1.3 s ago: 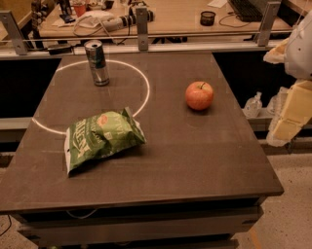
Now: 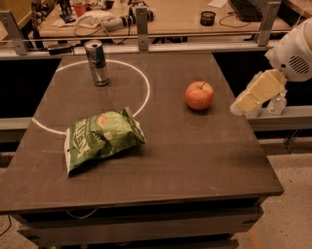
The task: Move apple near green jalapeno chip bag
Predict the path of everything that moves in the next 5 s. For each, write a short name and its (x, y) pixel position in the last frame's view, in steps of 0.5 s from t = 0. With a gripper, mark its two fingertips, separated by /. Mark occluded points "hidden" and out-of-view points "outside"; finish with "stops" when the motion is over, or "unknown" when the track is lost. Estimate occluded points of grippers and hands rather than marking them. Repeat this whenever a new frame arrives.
red apple: (199, 96) (199, 96) (199, 96) (199, 96) (199, 96) (199, 96) (197, 96) (196, 97) (190, 92) (181, 86) (172, 79)
robot gripper: (235, 110)/(239, 101) (219, 102)/(223, 93) (206, 99)/(211, 89) (197, 101)/(203, 87) (192, 105)/(198, 89) (188, 108)/(194, 90) (186, 108)/(192, 91) (185, 109)/(190, 92) (178, 105)/(184, 87) (169, 98)/(175, 80) (160, 90)/(166, 73)

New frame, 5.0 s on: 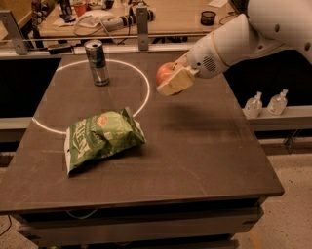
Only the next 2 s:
red apple: (172, 79) (160, 89) (149, 98) (144, 104) (141, 108)
robot gripper: (160, 90)/(166, 73) (149, 101)/(155, 83) (138, 111)/(143, 93) (133, 117)/(139, 99) (131, 120)/(136, 102)

